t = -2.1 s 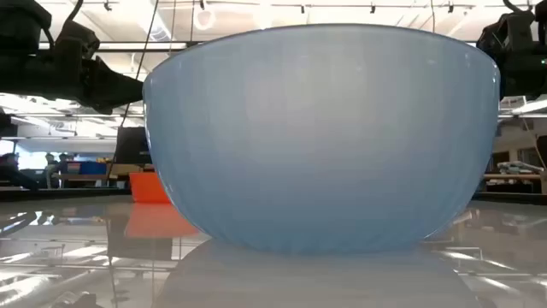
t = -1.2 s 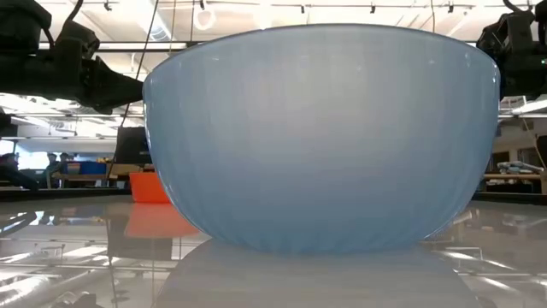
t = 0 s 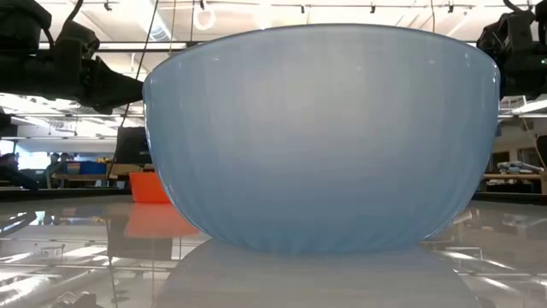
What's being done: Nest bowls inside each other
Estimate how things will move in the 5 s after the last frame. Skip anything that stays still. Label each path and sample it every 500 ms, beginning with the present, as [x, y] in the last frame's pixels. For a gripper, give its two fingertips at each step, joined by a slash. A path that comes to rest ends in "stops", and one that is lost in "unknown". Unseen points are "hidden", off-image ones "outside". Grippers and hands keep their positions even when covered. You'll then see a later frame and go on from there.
robot's left gripper: [151, 95]/[149, 91] [151, 72]/[150, 64] [157, 102]/[156, 95] [163, 119]/[161, 111] [162, 116]/[160, 108] [161, 147]/[161, 143] [157, 165]/[159, 164] [156, 167]/[158, 167] [162, 163]/[158, 168] [167, 148]/[166, 151] [152, 128]/[155, 129]
robot's right gripper: [424, 76]/[420, 88] [417, 93]/[417, 104] [391, 100]/[394, 110] [326, 121]/[334, 130] [347, 141]/[357, 142] [284, 129]/[292, 134] [351, 154]/[357, 149] [300, 134]/[308, 134] [285, 121]/[293, 126] [228, 126]/[240, 137] [192, 163]/[210, 172]

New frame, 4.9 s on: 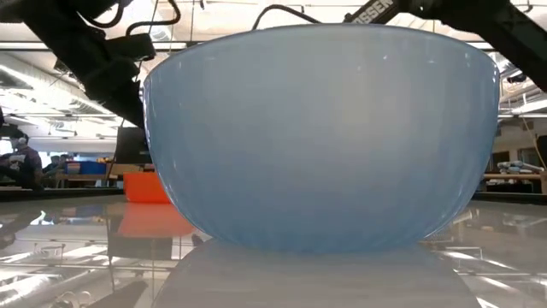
orange bowl: [159, 187] [145, 187] [145, 187] [145, 187] [147, 187] [157, 186] [166, 186] [180, 187] [211, 172] [289, 101] [319, 154]
robot's left gripper: [152, 129]/[154, 130] [153, 127]/[157, 129] [150, 134]/[156, 136] [125, 158]/[133, 162] [125, 169]/[135, 171] [149, 174]/[159, 171] [148, 176]/[156, 172] [154, 172]/[161, 168] [174, 143]/[180, 136] [174, 108]/[178, 99] [179, 101]/[183, 91]
robot's right gripper: [195, 163]/[212, 172] [182, 146]/[200, 158] [185, 160]/[203, 171] [176, 148]/[194, 161] [176, 153]/[195, 165] [182, 167]/[202, 177] [194, 160]/[213, 168] [206, 172]/[225, 177] [229, 161]/[231, 161] [303, 64]/[303, 65] [305, 114]/[307, 116]

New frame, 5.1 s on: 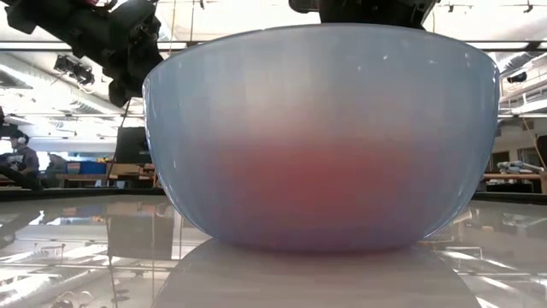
navy patterned bowl: hidden hidden hidden hidden hidden hidden [312, 29] [306, 40] [318, 59] [316, 63] [310, 70]
robot's left gripper: [180, 100]/[184, 91] [179, 102]/[183, 93] [178, 104]/[181, 96] [176, 107]/[180, 98] stops
robot's right gripper: [304, 114]/[307, 119] [349, 60]/[357, 62] [395, 154]/[401, 149] [398, 175]/[403, 171] [398, 184]/[399, 183] [347, 68]/[347, 69] outside [373, 2]/[359, 11] outside/[341, 46] outside outside

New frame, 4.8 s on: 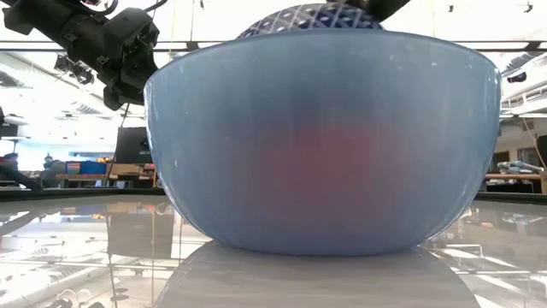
large light blue bowl: [322, 140] [311, 144] [311, 144] [311, 145] [312, 145] [316, 147] [326, 151] stops
orange bowl: [325, 177] [312, 176] [312, 176] [314, 176] [315, 177] [319, 178] [327, 180] stops
navy patterned bowl: [313, 68] [306, 72] [320, 74] [325, 75] [322, 77] [323, 81] [330, 89] [333, 93] stops
robot's right gripper: outside outside/[341, 29] outside/[362, 2] [373, 2]/[373, 2] outside/[349, 3] [400, 27]/[361, 66] [388, 61]/[382, 64] [366, 66]/[361, 68] [384, 25]/[327, 61] [316, 119]/[327, 121] [321, 170]/[332, 174]

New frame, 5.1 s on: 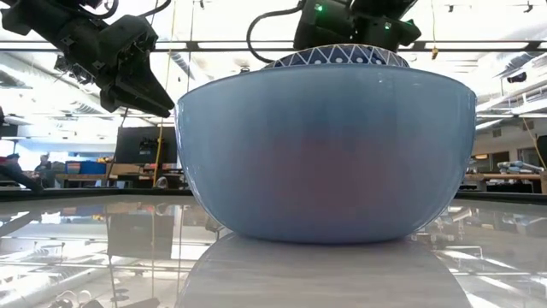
large light blue bowl: [326, 151] [327, 151] [344, 150] [354, 147] stops
orange bowl: [327, 180] [328, 180] [340, 180] [349, 180] stops
navy patterned bowl: [335, 96] [337, 96] [338, 80] [344, 77] [344, 77] [341, 87] stops
robot's left gripper: [168, 114]/[172, 107] [168, 114]/[172, 107] [169, 114]/[173, 107] [169, 114]/[172, 107] [169, 114]/[173, 106] [169, 114]/[173, 106] [179, 67]/[179, 59] [153, 48]/[151, 40] [136, 65]/[134, 57] [136, 64]/[134, 56] [136, 58]/[133, 49]
robot's right gripper: [323, 171]/[330, 174] [323, 93]/[323, 93] [348, 91]/[348, 94] [353, 51]/[353, 73] [371, 104]/[370, 106] [359, 73]/[358, 74] [357, 55]/[357, 55] [377, 36]/[377, 36] [415, 59]/[415, 59] [426, 61]/[426, 61] [437, 66]/[437, 66]

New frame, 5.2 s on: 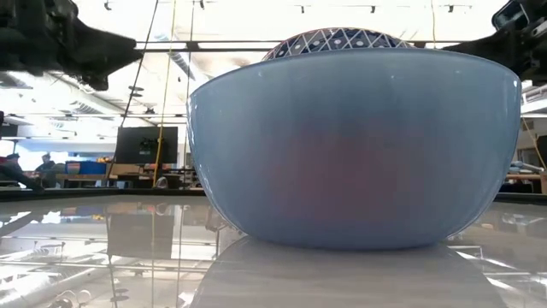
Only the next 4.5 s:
robot's left gripper: [140, 52]/[135, 43] [140, 60]/[132, 51] [145, 67]/[139, 58] [146, 85]/[140, 77] stops
robot's right gripper: [441, 52]/[441, 52] [441, 68]/[440, 69] [437, 71]/[437, 71] [430, 75]/[429, 77] stops

